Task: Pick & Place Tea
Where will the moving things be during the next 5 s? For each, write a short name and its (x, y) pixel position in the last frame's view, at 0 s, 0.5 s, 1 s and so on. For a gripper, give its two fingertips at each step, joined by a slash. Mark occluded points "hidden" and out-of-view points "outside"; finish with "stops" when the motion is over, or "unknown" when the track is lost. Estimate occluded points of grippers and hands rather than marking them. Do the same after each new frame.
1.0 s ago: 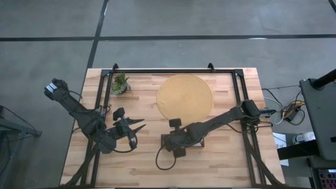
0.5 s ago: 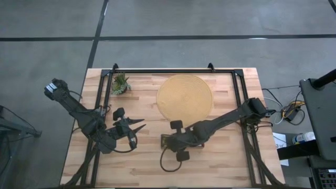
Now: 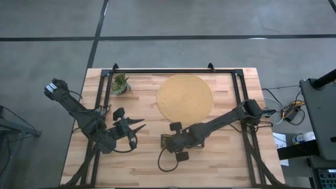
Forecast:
robot's left gripper: (144, 119)/(145, 123) (144, 119)/(145, 123) (144, 119)/(145, 123) (144, 119)/(145, 123) (144, 117)/(146, 121) (151, 126)/(151, 130) (155, 119)/(154, 123) (134, 111)/(133, 114) (129, 111)/(128, 114) (131, 115)/(131, 119) (131, 118)/(131, 122)
robot's right gripper: (171, 143)/(171, 143) (170, 138)/(170, 138) (171, 137)/(171, 137) (173, 133)/(173, 133) (173, 133)/(173, 133) (188, 127)/(188, 127) (201, 132)/(201, 132) (221, 116)/(221, 116) (230, 121)/(230, 121) (217, 125)/(217, 125) (212, 121)/(212, 121)

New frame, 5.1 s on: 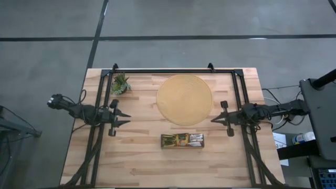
robot's left gripper: (131, 118)/(131, 122) (133, 119)/(133, 123) (132, 126)/(130, 130) stops

